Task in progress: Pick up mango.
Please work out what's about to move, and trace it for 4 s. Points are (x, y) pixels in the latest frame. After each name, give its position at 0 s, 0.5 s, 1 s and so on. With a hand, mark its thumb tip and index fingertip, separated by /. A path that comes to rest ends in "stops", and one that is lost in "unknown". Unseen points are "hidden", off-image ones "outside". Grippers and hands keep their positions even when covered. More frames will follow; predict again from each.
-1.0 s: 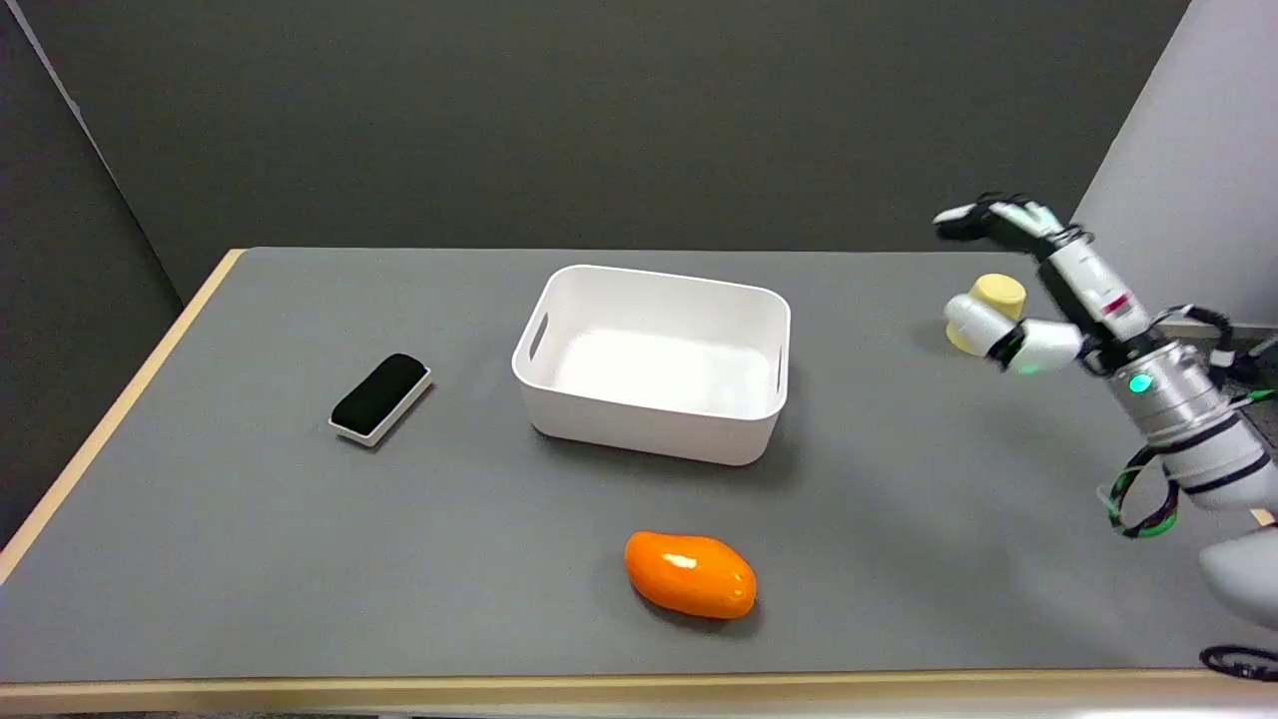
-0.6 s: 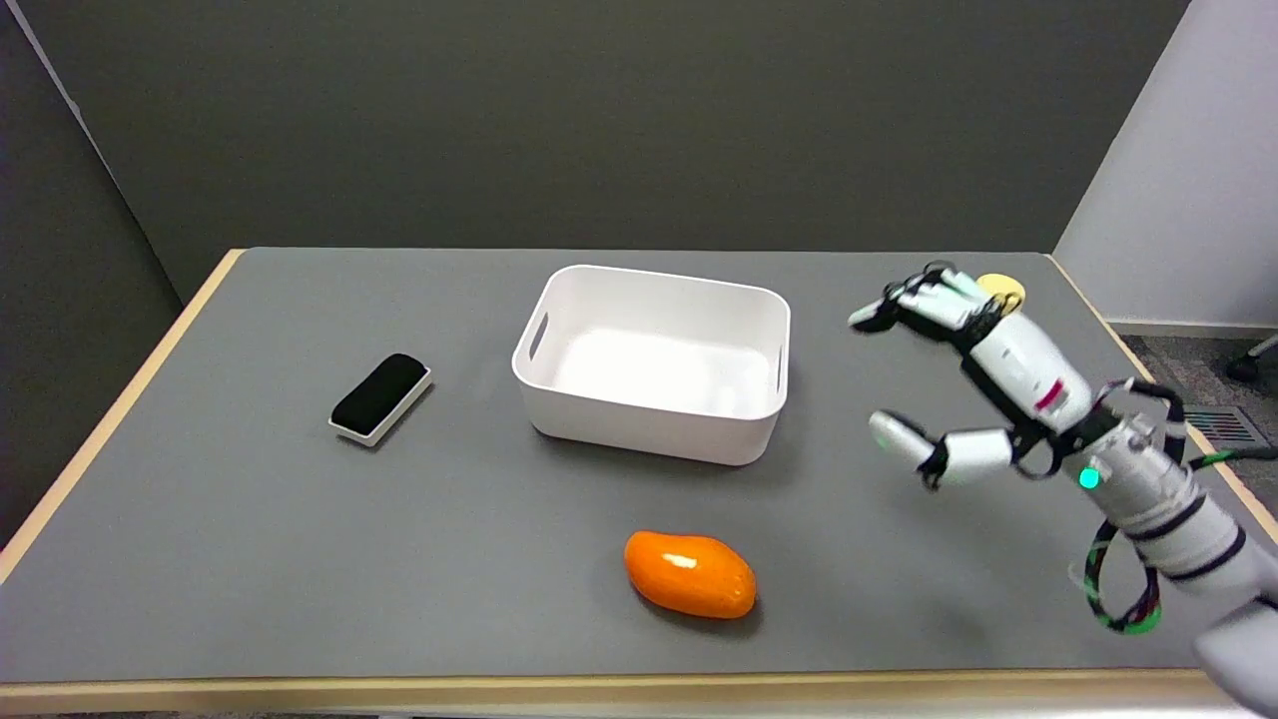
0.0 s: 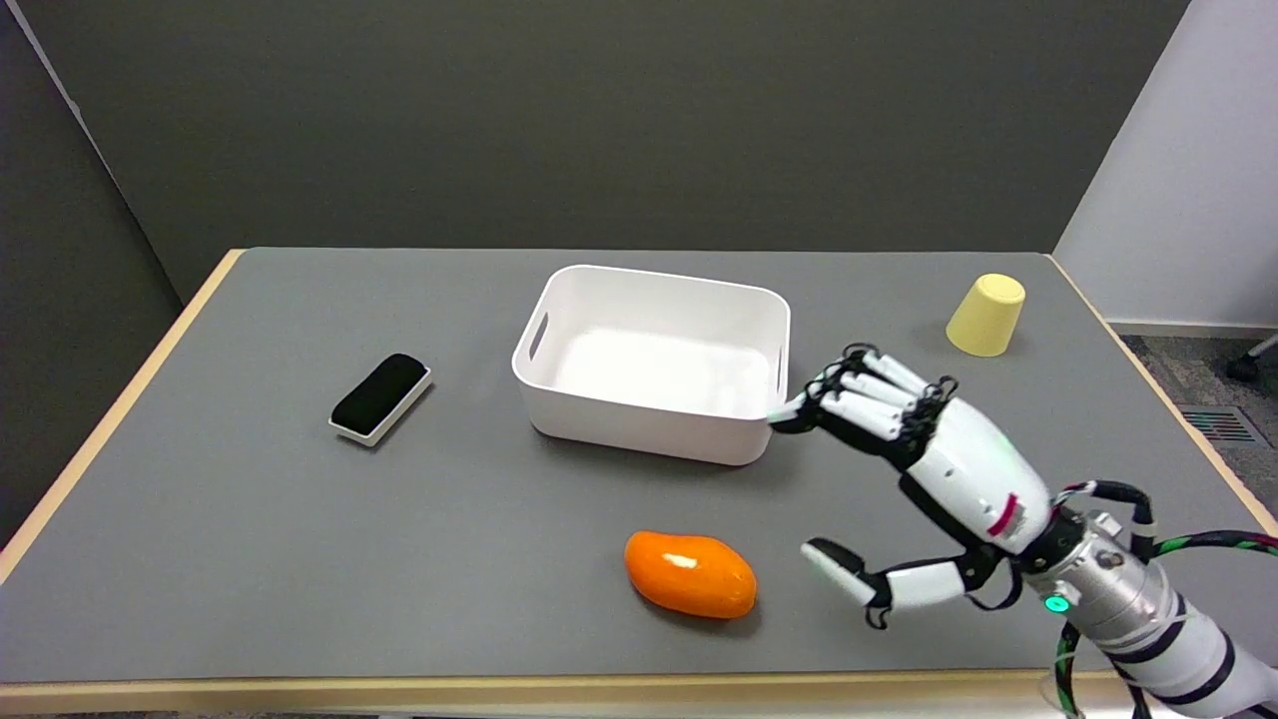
orange mango: (691, 573) (691, 573) (691, 573) (691, 573) (691, 573) (691, 573) (687, 566) (689, 545) (696, 475)
robot hand: (805, 545)/(771, 421) (740, 571)/(702, 462) (716, 594)/(677, 478) (693, 616)/(653, 494) (687, 631)/(647, 511) (686, 622)/(648, 508) (699, 612)/(661, 516) (697, 617)/(680, 501) (699, 548)/(690, 431)

